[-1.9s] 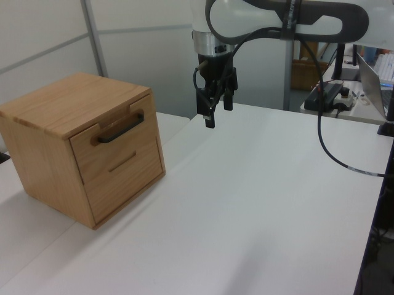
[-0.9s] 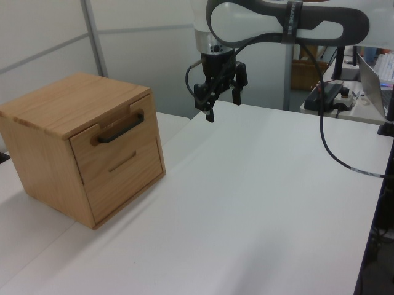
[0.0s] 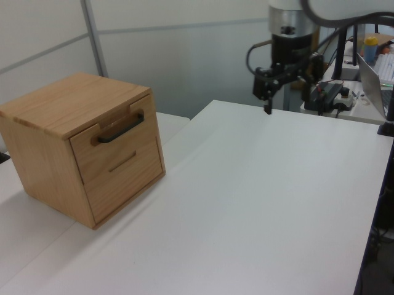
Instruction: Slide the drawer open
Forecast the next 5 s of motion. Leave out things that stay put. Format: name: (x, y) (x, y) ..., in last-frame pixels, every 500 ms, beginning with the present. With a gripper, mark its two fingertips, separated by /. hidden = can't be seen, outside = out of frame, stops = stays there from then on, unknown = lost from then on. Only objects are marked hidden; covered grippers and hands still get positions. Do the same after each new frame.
wooden drawer with black handle: (86, 124) (86, 124) (86, 124) (86, 124) (86, 124) (86, 124) (86, 124) (86, 124) (87, 124) (88, 125) (99, 128)
gripper: (303, 101)/(268, 112) (318, 126)/(277, 130) (282, 128)/(246, 117) (231, 127)/(202, 108) (193, 123)/(170, 101) (166, 129)/(145, 106) (150, 138)/(131, 117) (144, 139)/(127, 120) (134, 134)/(127, 126) (132, 131)/(128, 126) (144, 134)/(140, 130)

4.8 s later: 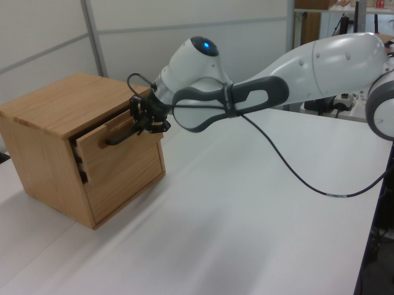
wooden drawer with black handle: (92, 126) (110, 132) (112, 133) (112, 133) (111, 133) (110, 133) (118, 135) (140, 144) stops
gripper: (139, 132)/(134, 128) (162, 135)/(157, 132) (184, 131)/(178, 129) (182, 127)/(166, 120) (185, 143)/(157, 131) (176, 143)/(155, 135) (172, 141)/(165, 139) (204, 141)/(197, 140) (208, 135)/(201, 134) (211, 118)/(189, 119) (225, 113)/(199, 126)

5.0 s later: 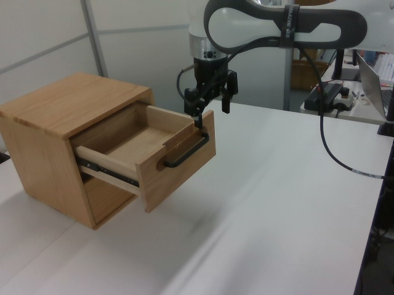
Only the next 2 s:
gripper: (225, 113)/(199, 126) (223, 111)/(206, 128) (225, 110)/(208, 127) (228, 107)/(213, 124) (228, 106)/(213, 123)

